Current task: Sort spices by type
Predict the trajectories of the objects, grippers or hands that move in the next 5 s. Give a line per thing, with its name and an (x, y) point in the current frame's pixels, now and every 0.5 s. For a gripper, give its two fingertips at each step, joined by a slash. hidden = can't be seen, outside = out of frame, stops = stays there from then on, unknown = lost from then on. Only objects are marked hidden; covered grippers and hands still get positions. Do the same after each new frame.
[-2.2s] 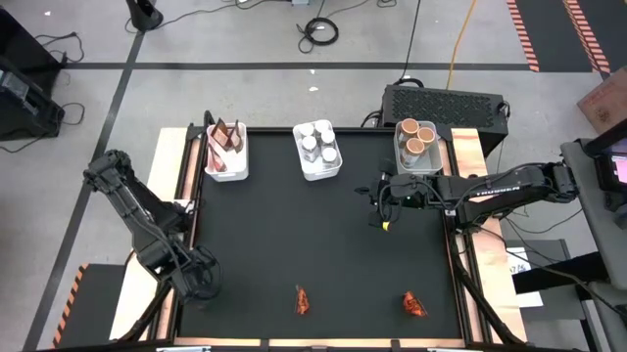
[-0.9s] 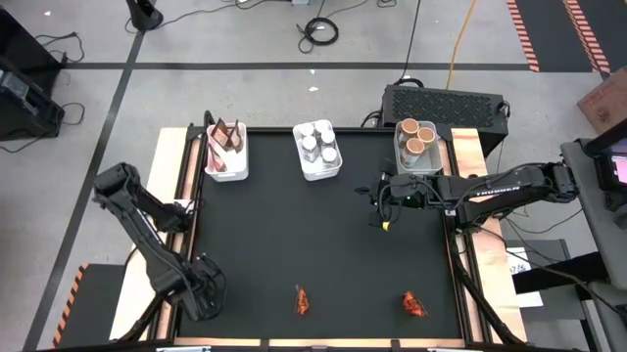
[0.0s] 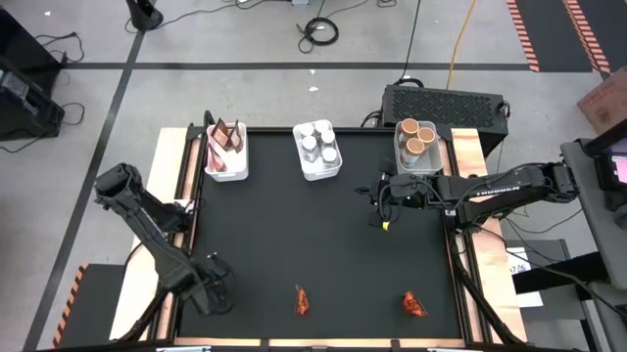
red-orange spice packet: hidden (236, 272) (239, 228) (232, 199) (227, 177) (224, 166) (221, 158) stops
left gripper: (213, 292)/(209, 295) (240, 271)/(235, 274) (241, 228)/(236, 231) (231, 198)/(227, 202) (227, 175)/(223, 180) (224, 162)/(220, 167) (221, 154)/(217, 159) (225, 149)/(220, 153) stops

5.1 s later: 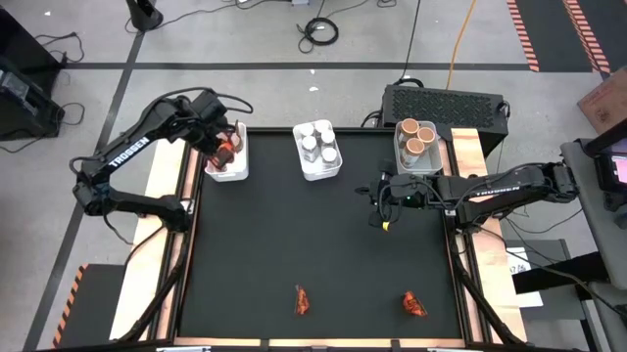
left gripper: (225, 150)/(220, 154) (232, 146)/(227, 150) (229, 149)/(224, 152) (225, 152)/(220, 154) (226, 152)/(219, 154) (231, 152)/(217, 154) (231, 151)/(216, 154) (229, 145)/(214, 150) (244, 175)/(228, 181) (264, 238)/(249, 246) (285, 285)/(270, 295)

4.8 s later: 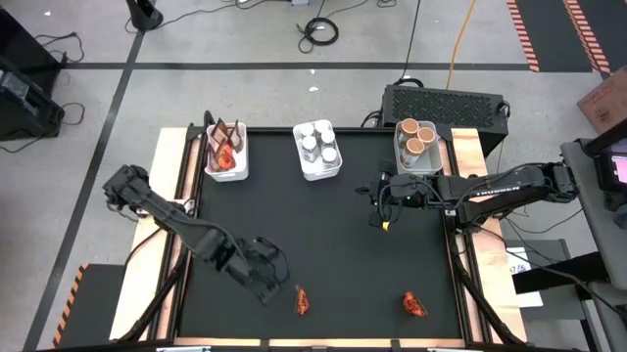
red-orange spice packet: (302, 300) (302, 300) (302, 301) (301, 302) (296, 291) (284, 262) (272, 233) (255, 200) (231, 161) (223, 149) (225, 152)
left gripper: (277, 281)/(263, 290) (296, 292)/(282, 301) (306, 299)/(294, 307) (304, 302)/(296, 306) (298, 291)/(293, 294) (287, 260)/(281, 263) (275, 230)/(270, 232) (259, 195)/(253, 197) (236, 156)/(230, 156) (227, 143)/(222, 143) (230, 147)/(223, 147)

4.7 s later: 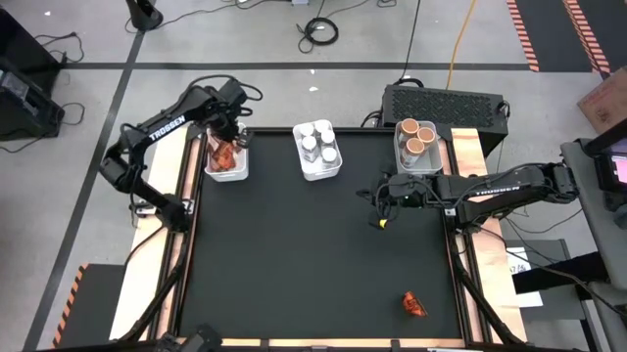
left gripper: (228, 146)/(222, 146) (231, 148)/(224, 147) (233, 150)/(225, 149) (235, 150)/(223, 148) (236, 148)/(220, 146) (238, 154)/(222, 153) (243, 174)/(234, 175) (249, 193)/(245, 197) (281, 224)/(278, 230) (331, 262)/(325, 272) (381, 301)/(372, 313)
right gripper: (356, 192)/(356, 195) (355, 193)/(355, 196) (355, 194)/(355, 197) (356, 194)/(356, 196) (359, 192)/(359, 195) (363, 192)/(363, 195) (368, 194)/(368, 197) (374, 197)/(374, 199) (378, 200)/(378, 203) (381, 204)/(381, 207) (384, 208)/(384, 211)

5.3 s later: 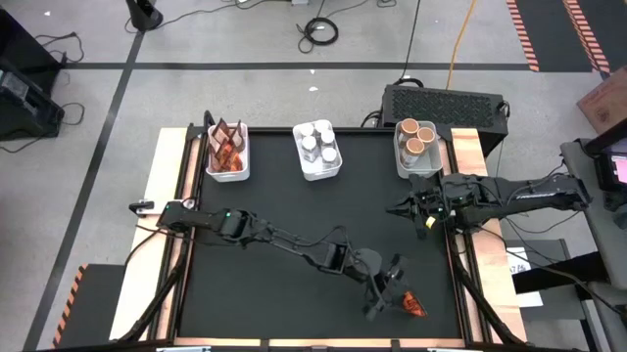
red-orange spice packet: (414, 304) (414, 304) (414, 304) (410, 302) (386, 299) (321, 220) (258, 163) (244, 155) (236, 149) (236, 154) (236, 156)
left gripper: (409, 294)/(402, 310) (411, 293)/(403, 307) (412, 292)/(405, 304) (410, 296)/(407, 301) (386, 292)/(382, 297) (322, 216)/(319, 221) (256, 162)/(256, 167) (243, 155)/(245, 159) (235, 151)/(239, 154) (235, 157)/(240, 160) (235, 158)/(242, 163)
right gripper: (385, 208)/(385, 211) (385, 208)/(385, 211) (385, 208)/(385, 211) (385, 208)/(385, 211) (385, 208)/(385, 211) (385, 208)/(385, 211) (373, 201)/(373, 204) (363, 204)/(363, 207) (357, 206)/(357, 209) (357, 211)/(357, 214) (357, 213)/(357, 216)

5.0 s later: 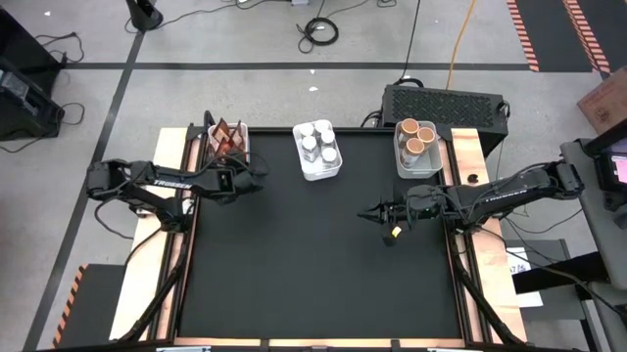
left gripper: (235, 158)/(242, 163) (234, 157)/(244, 164) (249, 165)/(266, 178) (257, 188)/(263, 203) (251, 194)/(252, 210) (244, 191)/(244, 208) (243, 191)/(243, 206) (245, 212)/(240, 228) (250, 199)/(249, 214) stops
right gripper: (357, 213)/(357, 216) (357, 213)/(357, 216) (354, 205)/(354, 208) (365, 204)/(361, 208) (372, 203)/(367, 207) (375, 203)/(373, 206) (378, 201)/(378, 204) stops

